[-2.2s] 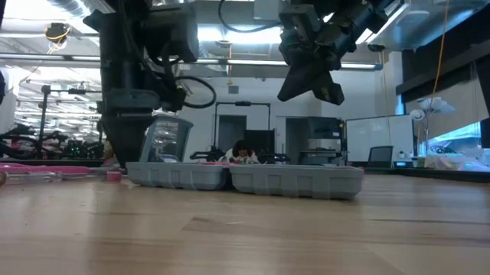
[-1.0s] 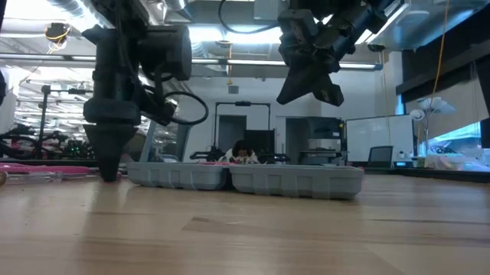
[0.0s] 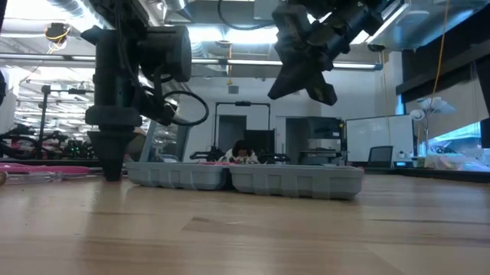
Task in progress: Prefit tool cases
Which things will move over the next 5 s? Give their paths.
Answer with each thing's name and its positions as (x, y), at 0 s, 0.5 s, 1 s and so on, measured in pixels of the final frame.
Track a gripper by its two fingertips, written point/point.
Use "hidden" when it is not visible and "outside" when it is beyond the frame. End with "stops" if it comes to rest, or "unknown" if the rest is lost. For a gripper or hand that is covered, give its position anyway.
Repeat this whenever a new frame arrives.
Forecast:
gray plastic tool case: (245, 180) (245, 180) (245, 180) (245, 180) (245, 180) (245, 180) (245, 180) (245, 180) (245, 180) (245, 180) (232, 179)
small pink bit holder: hidden (126, 155) (183, 127) (263, 115) (309, 126) (326, 151) (308, 159) (319, 155) (331, 161) (335, 163) (323, 163)
robot's left gripper: (117, 178)/(116, 184) (129, 156)/(120, 158) (187, 129)/(177, 126) (267, 121)/(259, 115) (305, 131)/(296, 131) (322, 156)/(317, 161) (321, 155)/(317, 158) (322, 156)/(315, 158) (333, 155)/(329, 159) (321, 163)/(314, 167) (280, 165)/(272, 162)
robot's right gripper: (271, 98)/(271, 98) (264, 81)/(264, 81) (302, 63)/(302, 63) (318, 49)/(318, 49) (318, 48)/(318, 48) (319, 49)/(319, 49) (319, 49)/(319, 49) (319, 49)/(319, 49) (319, 49)/(319, 49) (319, 49)/(319, 49) (345, 46)/(345, 46)

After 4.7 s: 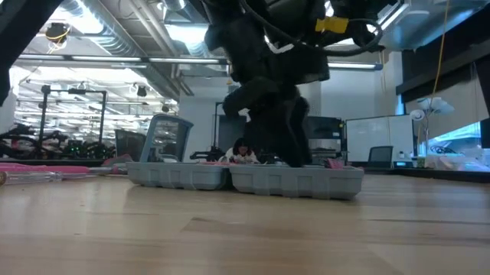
gray plastic tool case: (245, 180) (223, 179) (201, 178) (184, 178) (184, 178) (182, 178) (178, 178) (179, 178) (181, 178) stops
small pink bit holder: (335, 163) (315, 163) (296, 163) (281, 163) (281, 163) (280, 163) stops
robot's left gripper: (307, 160)/(298, 166) (249, 169)/(239, 158) (246, 112)/(238, 109) (153, 108)/(151, 99) (130, 134)/(115, 134) (129, 158)/(125, 156) (116, 164)/(111, 160) (117, 163)/(113, 160) (119, 163)/(115, 159) stops
robot's right gripper: (319, 46)/(319, 46) (360, 42)/(360, 42) (331, 72)/(331, 72) (314, 96)/(308, 109) (280, 112)/(281, 118) (285, 136)/(281, 140) (284, 143)/(284, 143) (280, 159)/(280, 159) (273, 162)/(273, 162) (236, 132)/(236, 132) (283, 147)/(283, 147)

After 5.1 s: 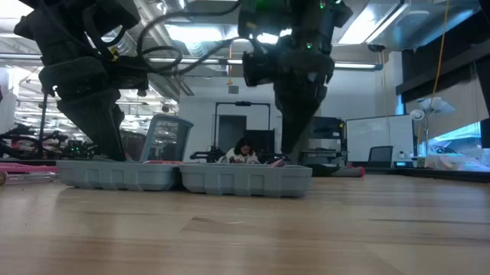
robot's left gripper: (123, 161)/(118, 158) (123, 161)/(118, 158) (122, 162)/(117, 159) (122, 161)/(117, 159) (123, 161)/(119, 159) (124, 161)/(120, 158) (126, 160)/(124, 158) (125, 160)/(123, 159) (125, 160)/(123, 159) (126, 160)/(125, 159) (130, 159)/(131, 158)
robot's right gripper: (285, 150)/(285, 150) (285, 154)/(285, 154) (292, 168)/(292, 168) (281, 165)/(281, 165) (264, 146)/(264, 146) (259, 159)/(259, 159) (261, 166)/(261, 166) (259, 147)/(259, 147) (276, 153)/(276, 153) (269, 160)/(269, 160) (253, 120)/(253, 120)

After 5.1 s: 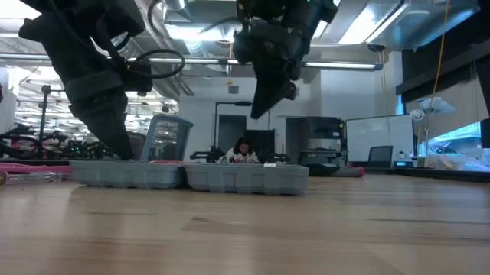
gray plastic tool case: (190, 177) (200, 178) (208, 178) (215, 177) (224, 177) (236, 177) (249, 177) (260, 177) stops
robot's left gripper: (130, 159)/(131, 158) (130, 159)/(131, 158) (132, 159)/(133, 157) (133, 158)/(134, 156) (134, 157)/(136, 155) (134, 157)/(135, 154) (134, 157)/(135, 154) (147, 133)/(147, 129) (72, 125)/(82, 114) (39, 158)/(64, 154) (25, 184)/(53, 192)
robot's right gripper: (254, 118)/(254, 118) (282, 184)/(282, 184) (276, 127)/(276, 127) (288, 188)/(288, 188) (282, 163)/(282, 163) (259, 134)/(259, 134) (297, 174)/(297, 174) (302, 133)/(302, 133) (287, 106)/(287, 106) (284, 106)/(284, 106) (283, 105)/(283, 105)

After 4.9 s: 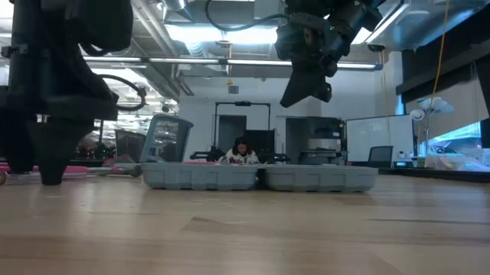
clear tester screwdriver: (37, 178) (47, 178) (136, 135) (213, 102) (247, 109) (274, 122) (276, 154) (278, 160) (279, 164) hidden hidden
robot's left gripper: (26, 181)/(53, 188) (49, 194)/(54, 195) (94, 128)/(97, 127) (239, 96)/(242, 93) (247, 110)/(249, 107) (288, 125)/(291, 122) (274, 162)/(278, 159) (276, 159)/(282, 154) (274, 156)/(285, 147) (210, 100)/(218, 96) (210, 148)/(211, 148)
robot's right gripper: (283, 105)/(283, 105) (277, 101)/(277, 101) (324, 83)/(324, 83) (342, 89)/(342, 89) (335, 90)/(335, 90) (341, 93)/(341, 93) (332, 88)/(332, 88) (322, 83)/(322, 83) (322, 83)/(322, 83) (314, 78)/(314, 79) (278, 139)/(278, 139)

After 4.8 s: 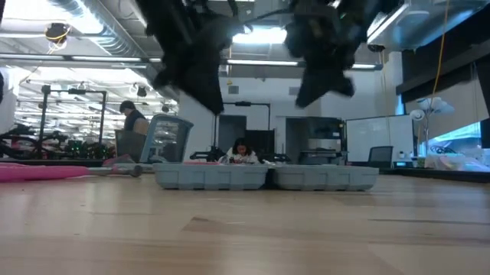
pink-handled hammer: (66, 172) (66, 172) (66, 172) (66, 172) (66, 172) (66, 172) (66, 172) (66, 172) (66, 172) (72, 167) (117, 137)
robot's left gripper: (220, 113)/(220, 112) (192, 174)/(192, 174) (195, 174)/(195, 174) (197, 174)/(197, 174) (195, 165)/(195, 165) (147, 108)/(152, 104) (94, 142)/(105, 144) (103, 156)/(116, 158) (96, 168)/(110, 172) (91, 188)/(93, 189) (132, 143)/(134, 143)
robot's right gripper: (300, 106)/(300, 106) (275, 162)/(275, 162) (274, 175)/(274, 175) (293, 171)/(293, 171) (274, 135)/(274, 135) (278, 103)/(278, 103) (280, 104)/(280, 104) (280, 104)/(280, 104) (280, 104)/(280, 104) (280, 103)/(280, 103) (340, 80)/(340, 80)

